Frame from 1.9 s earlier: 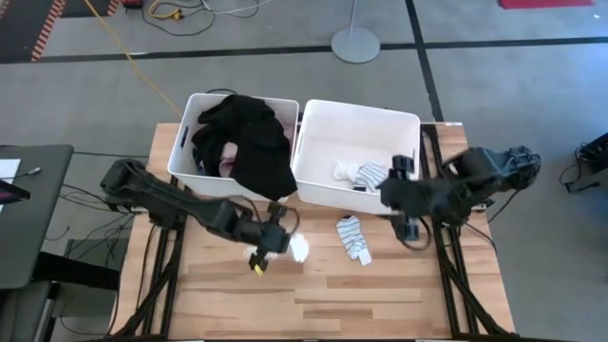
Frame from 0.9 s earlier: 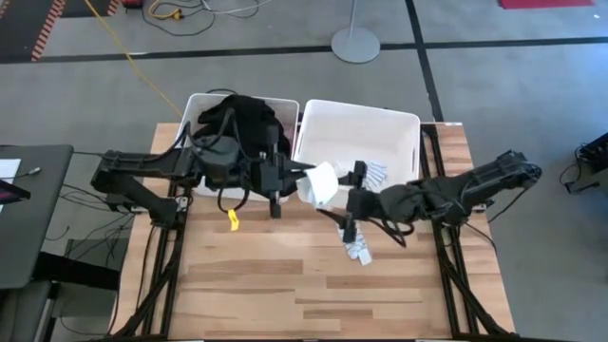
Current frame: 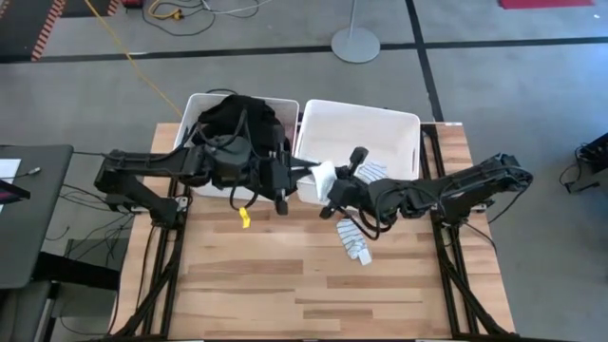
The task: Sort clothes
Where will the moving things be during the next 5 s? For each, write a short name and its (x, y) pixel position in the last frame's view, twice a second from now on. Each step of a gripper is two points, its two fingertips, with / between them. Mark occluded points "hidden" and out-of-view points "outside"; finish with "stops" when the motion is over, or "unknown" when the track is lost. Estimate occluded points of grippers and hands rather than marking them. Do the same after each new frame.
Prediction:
white cloth: (322, 181) (353, 134) (357, 138) (360, 144) (357, 153) (346, 157) stops
striped sock: (353, 239) (353, 239) (353, 239) (353, 239) (353, 239) (353, 239) (353, 239) (353, 239) (353, 239) (341, 254) (331, 263)
robot's left gripper: (319, 165)/(319, 165) (303, 136)/(304, 153) (307, 184)/(301, 202) (315, 205)/(309, 222) (312, 216)/(305, 232) (302, 233)/(294, 248) (295, 245)/(286, 259) (296, 246)/(287, 260) (295, 246)/(288, 261) (295, 246)/(288, 261) (307, 249)/(298, 264)
robot's right gripper: (313, 163)/(313, 162) (352, 116)/(352, 116) (355, 118)/(355, 118) (362, 131)/(363, 131) (361, 142)/(364, 139) (358, 147)/(367, 132) (376, 225)/(377, 207) (365, 259)/(366, 241) (352, 260)/(355, 243) (354, 264)/(354, 263) (337, 266)/(337, 266)

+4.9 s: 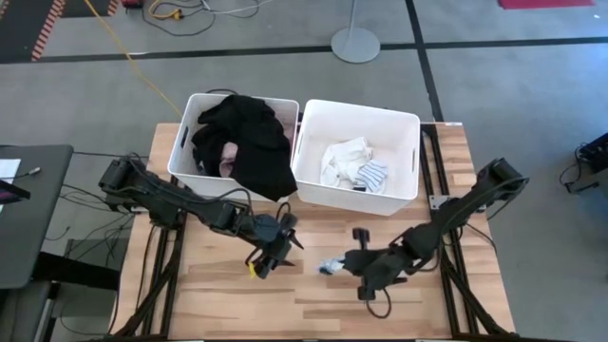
striped sock: (332, 266) (331, 250) (330, 236) (328, 233) (328, 229) (326, 212) (335, 147) (343, 149) (335, 152) (338, 167) (341, 182)
robot's left gripper: (303, 249)/(294, 264) (321, 241)/(313, 258) (325, 234)/(318, 251) (327, 218)/(322, 235) (323, 225)/(323, 226) (330, 197)/(330, 197) (334, 138)/(334, 138) (350, 138)/(350, 138) (343, 140)/(343, 141) (338, 142)/(337, 155) (313, 129)/(309, 147)
robot's right gripper: (339, 267)/(339, 267) (332, 249)/(332, 249) (331, 242)/(331, 242) (329, 237)/(329, 237) (328, 234)/(328, 233) (336, 231)/(338, 217) (353, 245)/(357, 225) (348, 257)/(352, 238) (350, 262)/(354, 243) stops

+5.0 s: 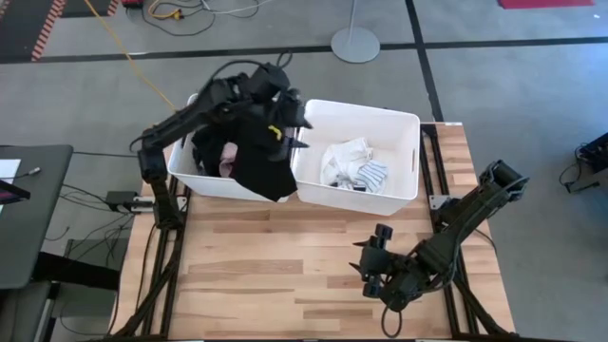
robot's left gripper: (313, 129)/(309, 147) (282, 146)/(280, 161) (264, 161)/(263, 173) (262, 160)/(263, 172) (269, 137)/(271, 151) (259, 113)/(263, 131) (234, 148)/(232, 168) (234, 181)/(229, 201) (240, 218)/(231, 237) (246, 227)/(238, 245) (248, 236)/(238, 253)
robot's right gripper: (349, 264)/(353, 245) (350, 264)/(354, 245) (351, 267)/(355, 248) (351, 266)/(354, 247) (350, 264)/(354, 245) (357, 256)/(358, 237) (386, 251)/(385, 231) (405, 257)/(402, 237) (414, 244)/(410, 224) (377, 234)/(372, 217) (354, 233)/(347, 217)

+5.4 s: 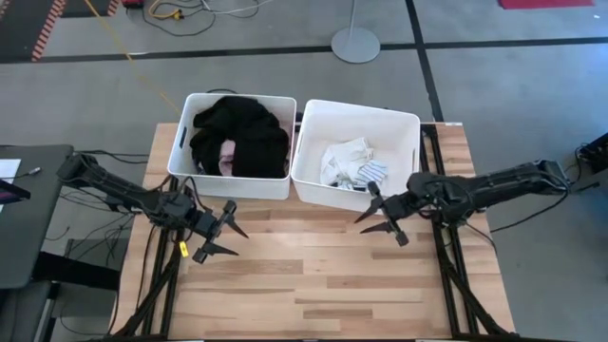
robot's left gripper: (248, 238)/(239, 254) (254, 243)/(247, 256) (253, 237)/(247, 248) (256, 227)/(253, 238) (256, 226)/(252, 237) (255, 229)/(251, 240) (250, 231)/(247, 242) (243, 233)/(239, 243) stops
robot's right gripper: (359, 233)/(353, 223) (387, 266)/(379, 258) (388, 257)/(382, 250) (378, 242)/(373, 235) (373, 231)/(370, 225) stops

